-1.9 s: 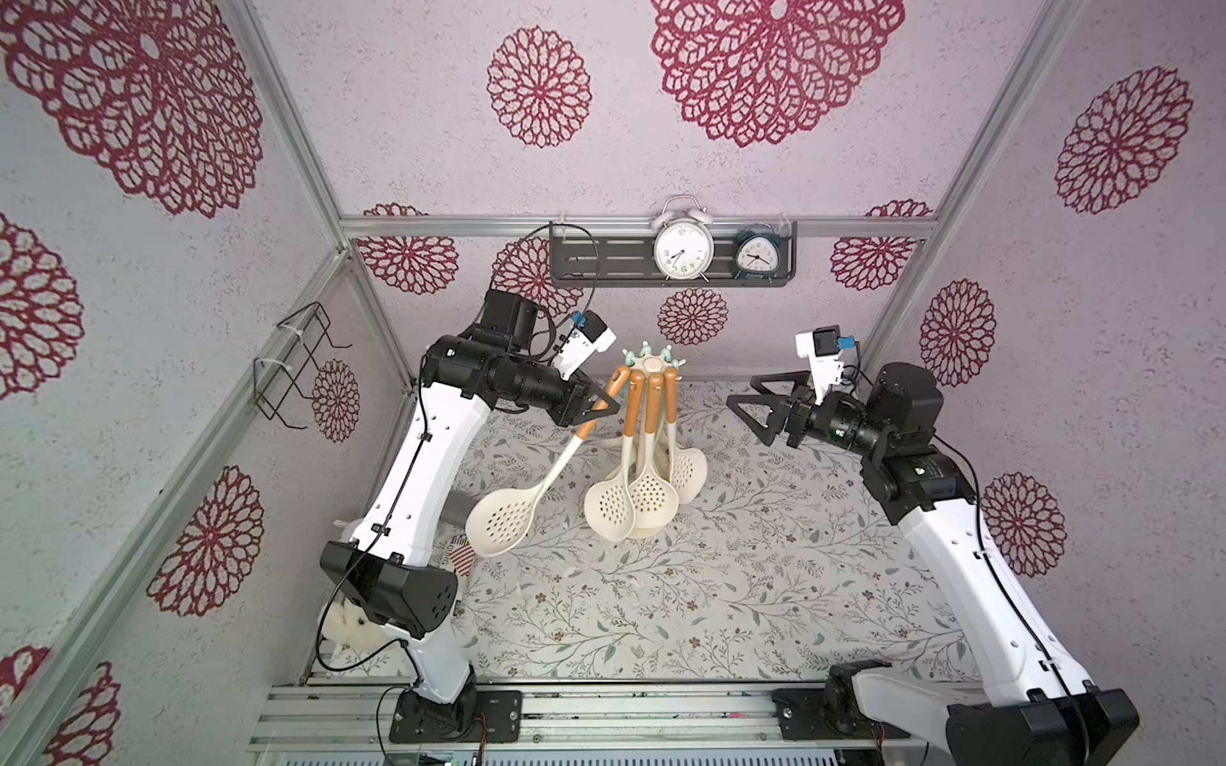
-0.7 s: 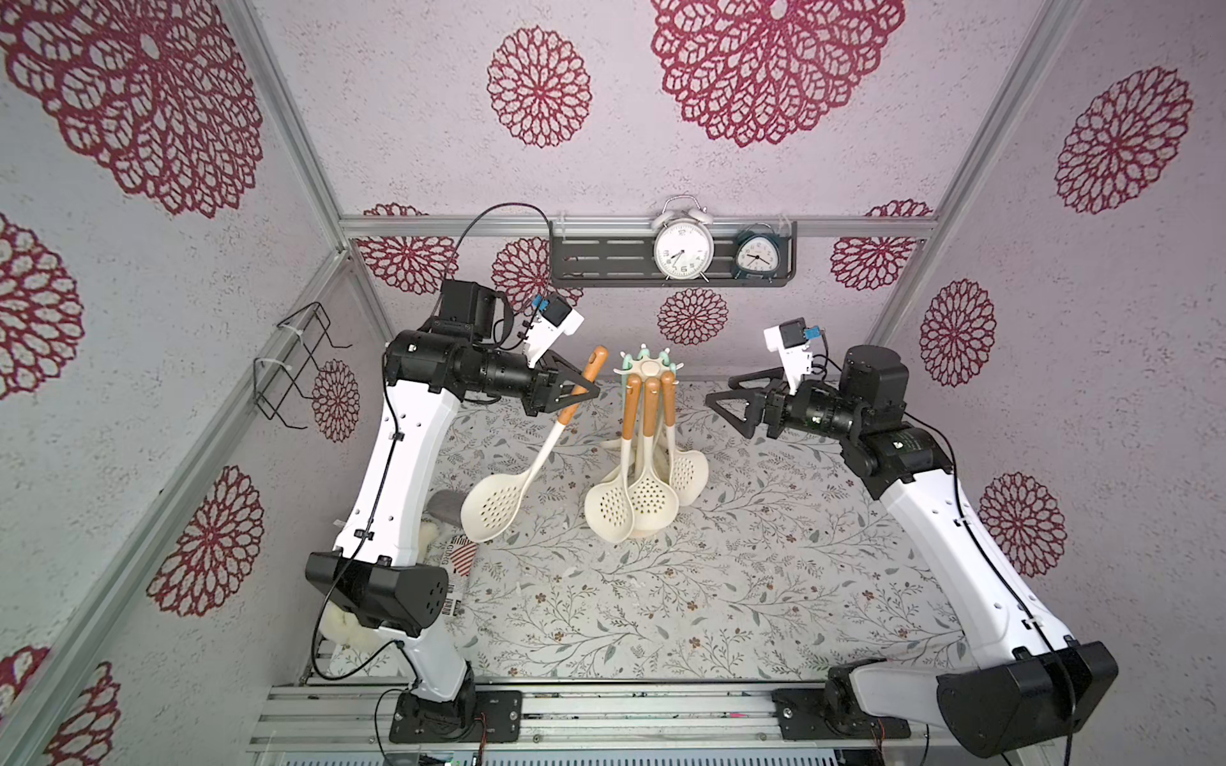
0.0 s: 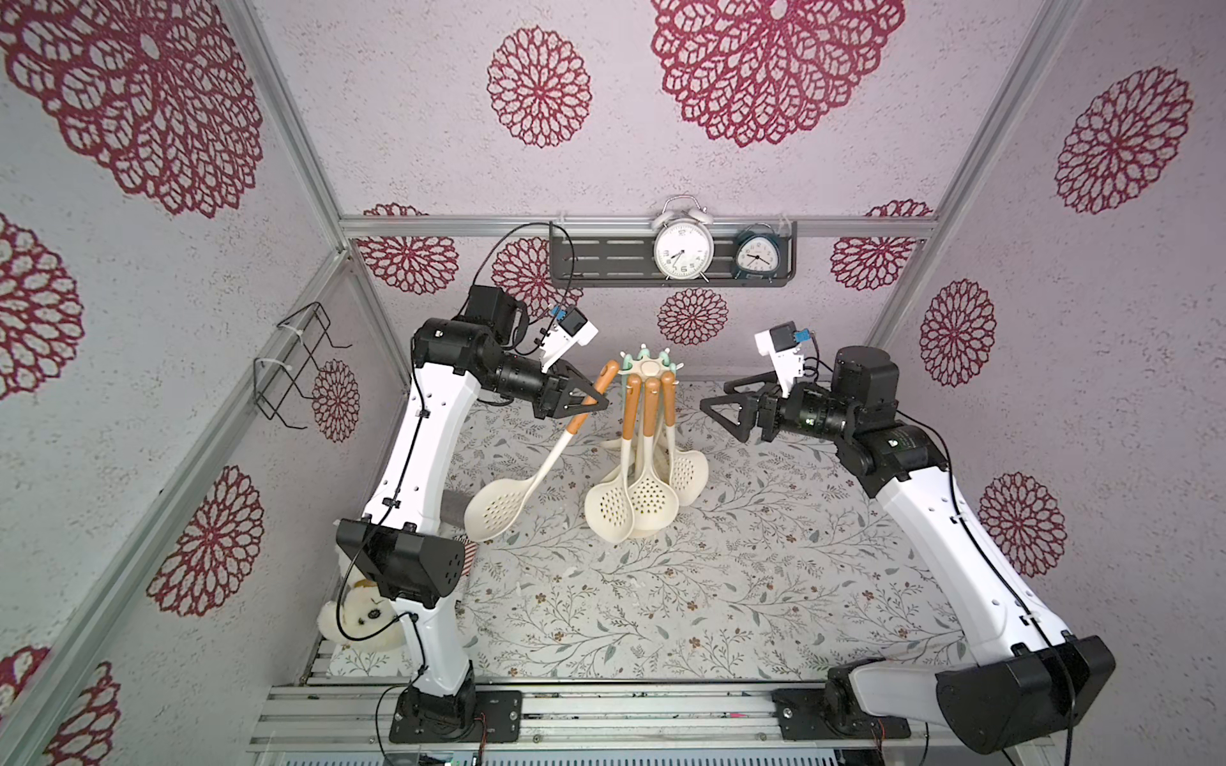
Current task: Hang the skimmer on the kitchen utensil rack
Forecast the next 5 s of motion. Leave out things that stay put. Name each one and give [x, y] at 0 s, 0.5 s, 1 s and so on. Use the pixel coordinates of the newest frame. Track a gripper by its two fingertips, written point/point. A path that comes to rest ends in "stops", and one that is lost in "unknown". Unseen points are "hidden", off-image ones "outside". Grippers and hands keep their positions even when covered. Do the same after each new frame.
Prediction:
cream skimmer with wooden handle: [538, 463] [544, 463] [548, 465] [531, 467] [537, 455] [541, 452] [559, 454] [598, 455] [596, 471] [584, 490] [571, 509]
robot's left gripper: [605, 399]/[607, 404] [611, 399]/[613, 404] [615, 405]/[617, 410] [594, 400]/[597, 406] [599, 389]/[602, 395] [604, 387]/[606, 393] [613, 392]/[615, 397] [616, 394]/[619, 401] [619, 394]/[620, 398] [591, 407]/[595, 413] [571, 435]/[576, 443]
robot's right gripper: [702, 404]/[725, 387] [702, 405]/[725, 388] [702, 406]/[725, 390] [690, 398]/[717, 382] [680, 398]/[708, 380] [680, 400]/[709, 382] [680, 402]/[709, 384] [680, 404]/[708, 386] [680, 403]/[709, 386] [693, 391]/[731, 369] [563, 401]/[587, 365]

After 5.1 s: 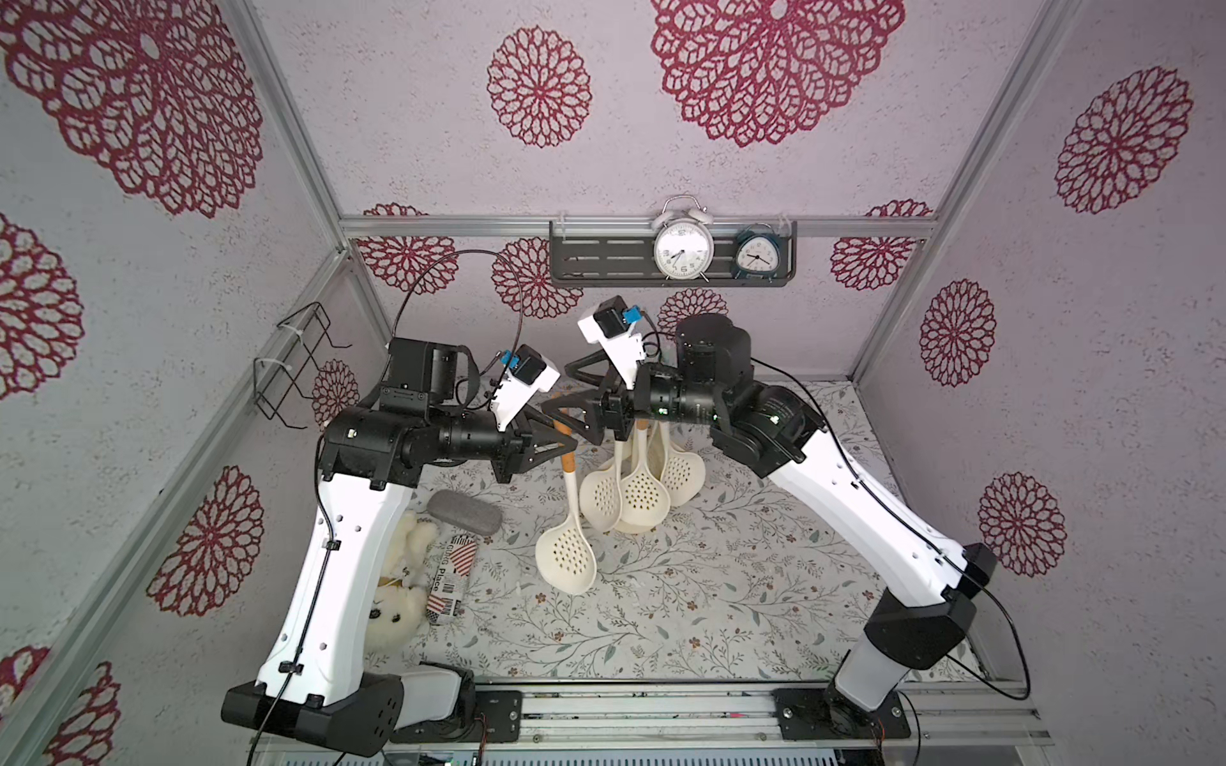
cream skimmer with wooden handle: [569, 513] [567, 515] [544, 501] [526, 490] [521, 486] [523, 496] [533, 456] [529, 451] [538, 455] [544, 456] [548, 460]
robot's left gripper: [570, 436]/[575, 444] [568, 437]/[573, 445] [547, 409]/[574, 436] [561, 413]/[575, 428] [569, 420]/[575, 427] [564, 427]/[571, 432] [572, 393]/[577, 397] [576, 395]/[579, 399] [592, 405]/[594, 409] [596, 408]/[598, 412] [599, 412]/[601, 416]
robot's right gripper: [543, 407]/[566, 372] [541, 402]/[544, 398] [561, 386]/[568, 383] [569, 368]/[575, 367] [571, 363]/[577, 362] [710, 385]/[741, 378] [735, 385]/[761, 381] [722, 390]/[745, 383] stops

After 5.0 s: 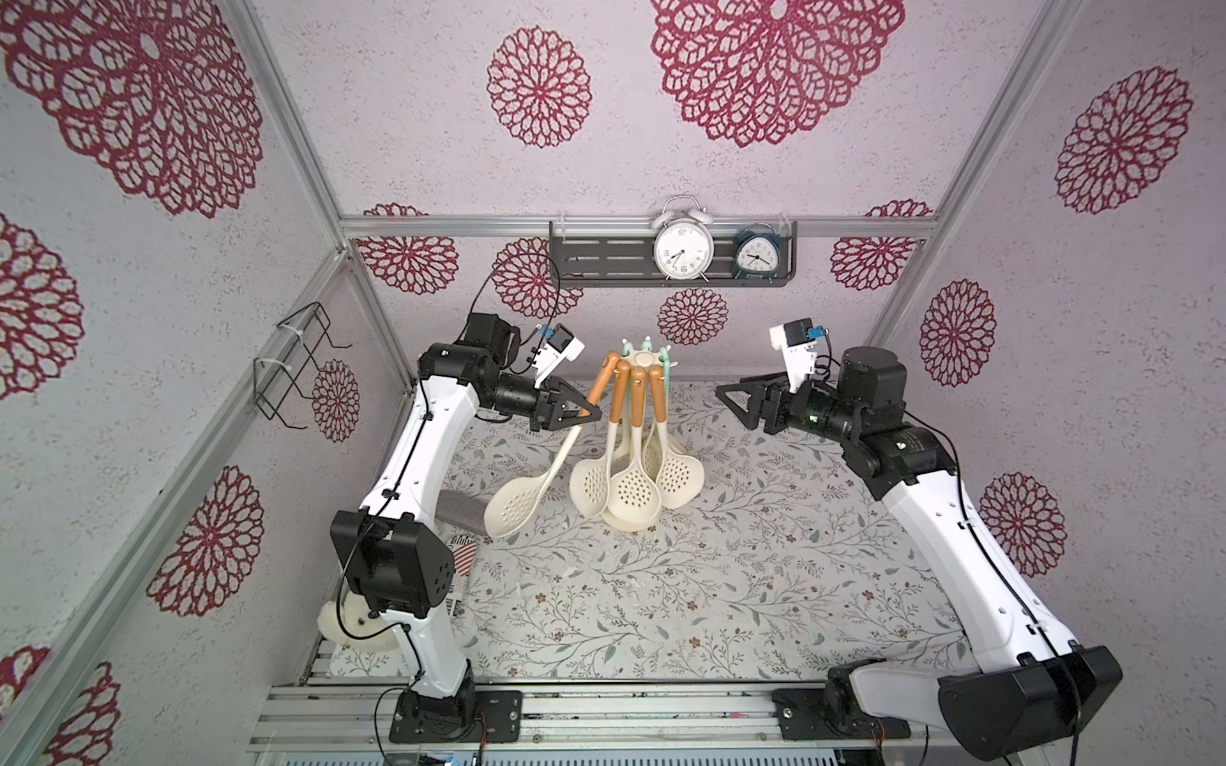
robot's left gripper: [599, 412]/[601, 416] [598, 426]/[600, 430] [589, 424]/[592, 428] [574, 400]/[579, 404] [570, 380]/[576, 383] [576, 381]/[582, 385] [588, 383]/[593, 388] [597, 399]/[602, 404] [596, 393]/[600, 398] [595, 403]/[600, 409] [598, 423]/[603, 430]
robot's right gripper: [718, 390]/[741, 383] [680, 374]/[696, 366] [674, 361]/[679, 359] [674, 354]/[675, 353] [674, 358]/[681, 355] [666, 367]/[676, 359] [662, 382]/[675, 369] [670, 371]/[677, 360] [673, 364]/[677, 360] [673, 362]/[676, 358] [688, 354]/[691, 351]

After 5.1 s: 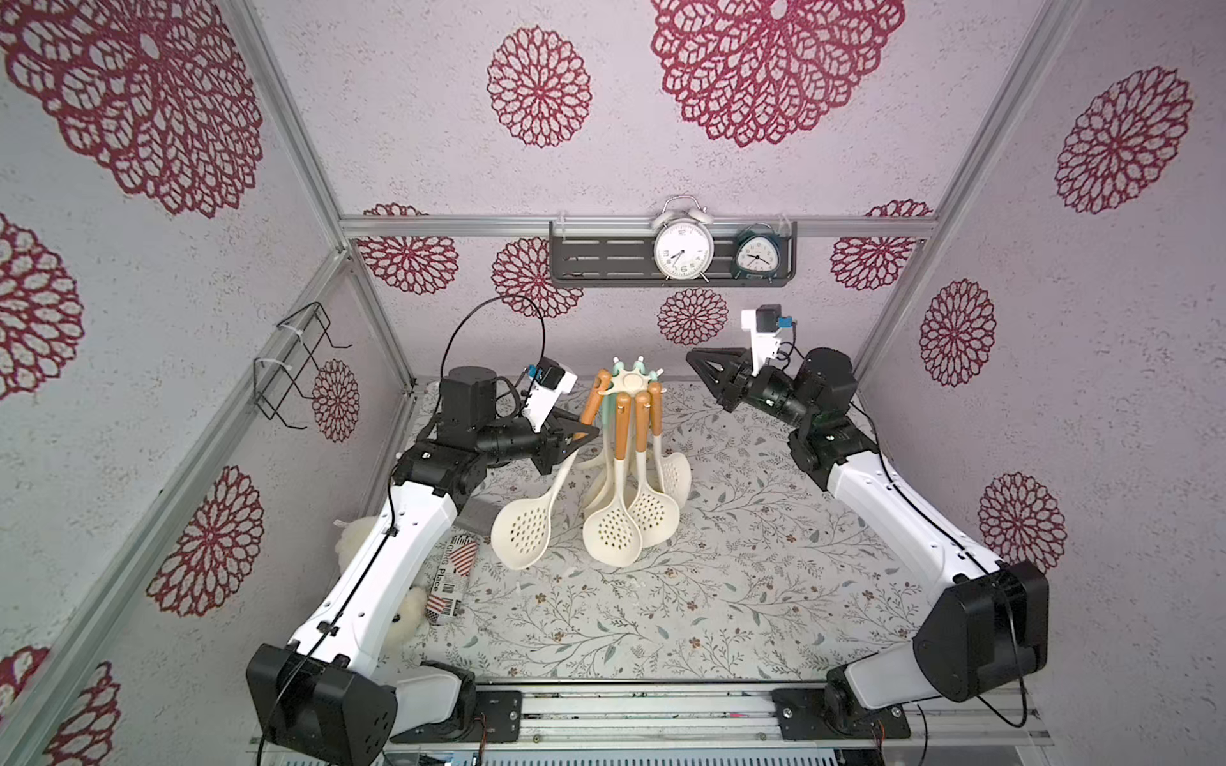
cream skimmer with wooden handle: [548, 483] [530, 496] [534, 507] [535, 500] [546, 498] [565, 493] [574, 486] stops
robot's left gripper: [592, 426]/[597, 432] [567, 432]/[573, 438] [579, 446]/[583, 452] [580, 442]/[584, 447] [587, 441]/[590, 446] [593, 436]/[596, 442] [592, 440]/[599, 449] [555, 425]/[585, 454] [455, 472]/[510, 473] [438, 479]/[489, 474] [429, 482]/[477, 475]
robot's right gripper: [689, 354]/[693, 351] [693, 367]/[703, 359] [685, 387]/[693, 376] [685, 388]/[691, 378] [684, 389]/[691, 379] [685, 388]/[692, 378] [686, 386]/[693, 375] [713, 398]/[743, 380] [757, 446]/[809, 443] [770, 477]/[819, 477] [775, 486]/[823, 485]

